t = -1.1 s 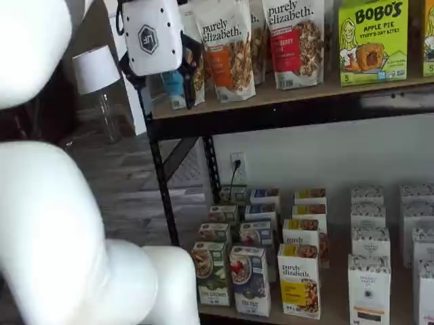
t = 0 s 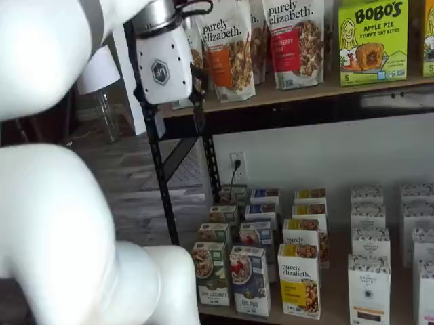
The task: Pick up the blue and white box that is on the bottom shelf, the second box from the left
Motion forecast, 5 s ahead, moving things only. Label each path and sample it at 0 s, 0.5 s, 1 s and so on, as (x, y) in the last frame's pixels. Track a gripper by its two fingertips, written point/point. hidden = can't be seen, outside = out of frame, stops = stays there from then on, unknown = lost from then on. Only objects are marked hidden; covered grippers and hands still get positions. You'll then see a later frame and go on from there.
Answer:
gripper: (163, 132)/(199, 127) (175, 158)/(210, 156) (187, 181)/(219, 181) (191, 194)/(222, 196) (195, 206)/(224, 208) (199, 222)/(227, 224) (201, 234)/(228, 235) (203, 244)/(229, 246) (210, 246)/(236, 247) (216, 248)/(242, 249) (221, 249)/(246, 250)

